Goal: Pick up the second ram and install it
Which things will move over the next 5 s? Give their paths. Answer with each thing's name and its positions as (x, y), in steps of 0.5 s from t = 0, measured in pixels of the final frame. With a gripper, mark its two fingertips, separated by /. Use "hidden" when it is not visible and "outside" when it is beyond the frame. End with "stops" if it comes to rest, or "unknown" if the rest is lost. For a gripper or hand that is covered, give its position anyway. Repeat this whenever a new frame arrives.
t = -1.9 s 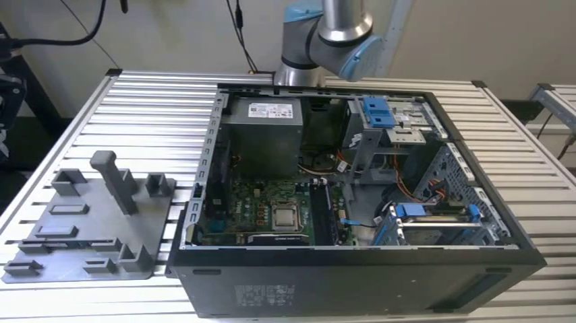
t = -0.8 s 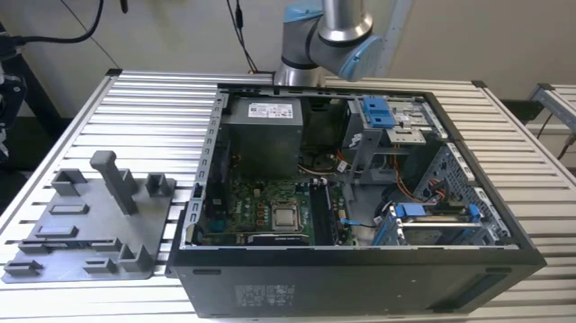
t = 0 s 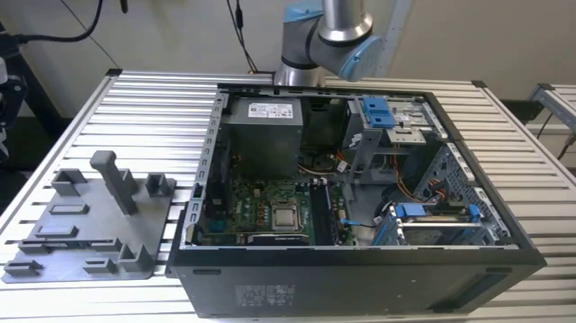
gripper: (4, 162)/(3, 162) (4, 162)/(4, 162) (5, 162)/(4, 162) (5, 162)/(4, 162) (5, 163)/(5, 163) (6, 163)/(5, 164) (8, 165)/(7, 166) (11, 170)/(11, 170) (13, 172)/(13, 172) stops

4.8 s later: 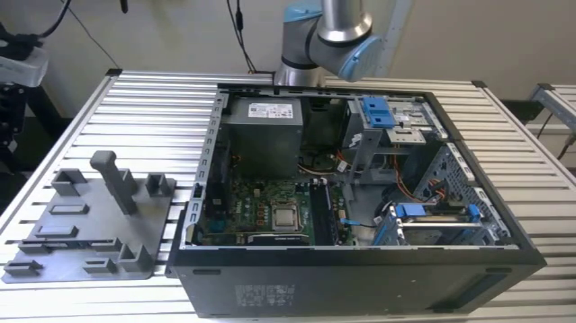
gripper: (15, 174)/(14, 174) (16, 176)/(16, 176) (18, 177)/(17, 177) (19, 178)/(19, 178) (21, 180)/(21, 180) (21, 180)/(21, 180) (25, 176)/(18, 184) (29, 171)/(12, 189) (30, 172)/(14, 191) (34, 176)/(18, 195) (35, 179)/(20, 198)

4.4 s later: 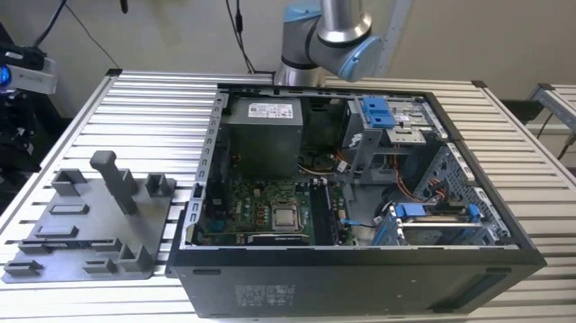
gripper: (33, 175)/(17, 195) (35, 179)/(20, 198) (36, 181)/(22, 200) (39, 182)/(25, 201) (42, 185)/(28, 204) (44, 189)/(32, 207) (46, 192)/(33, 211) (46, 198)/(34, 217) (48, 200)/(35, 219) (49, 201)/(37, 220) (53, 204)/(40, 223)

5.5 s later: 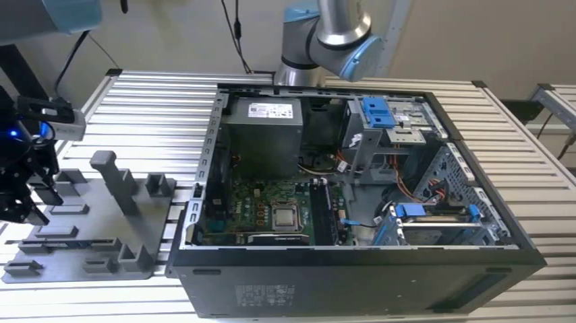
gripper: (56, 207)/(44, 226) (58, 210)/(47, 229) (59, 213)/(49, 233) (60, 218)/(49, 238) (63, 221)/(53, 240) (63, 221)/(53, 241) (67, 223)/(57, 242) (68, 225)/(59, 244) (70, 227)/(61, 245) stops

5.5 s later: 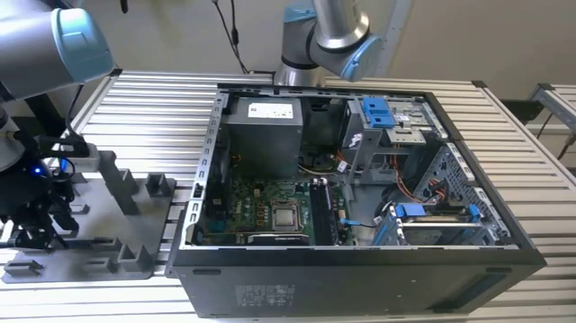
gripper: (73, 232)/(65, 251) (74, 234)/(65, 252) (76, 235)/(67, 254) (76, 237)/(68, 255) (75, 237)/(66, 256) (76, 238)/(67, 256) (76, 238)/(68, 256) (76, 238)/(68, 256) (75, 242)/(70, 252) stops

